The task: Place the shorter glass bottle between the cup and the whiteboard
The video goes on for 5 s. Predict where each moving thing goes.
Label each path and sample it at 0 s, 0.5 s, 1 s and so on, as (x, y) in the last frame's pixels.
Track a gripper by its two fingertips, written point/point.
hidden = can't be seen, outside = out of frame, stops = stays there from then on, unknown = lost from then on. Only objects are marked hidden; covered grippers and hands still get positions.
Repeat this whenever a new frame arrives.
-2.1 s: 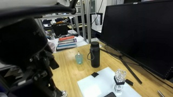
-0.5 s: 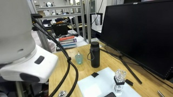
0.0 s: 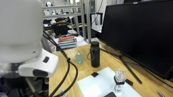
gripper: outside/(21, 87) outside/(18, 95) outside/(19, 95) outside outside outside (60, 94)/(45, 89) (71, 94)/(57, 89) outside/(58, 96) outside outside

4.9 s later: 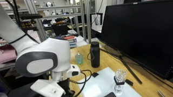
short clear glass bottle: hidden hidden (60, 87) (60, 77) (63, 75) (66, 71) (73, 68) (76, 71) stops
gripper: outside outside (61, 92)/(55, 90) (62, 80)/(56, 80) (66, 79)/(59, 80) (69, 73)/(63, 74) (76, 70)/(71, 71) (79, 73)/(74, 74) (80, 72)/(71, 74) (82, 70)/(71, 72) (82, 68)/(70, 70)

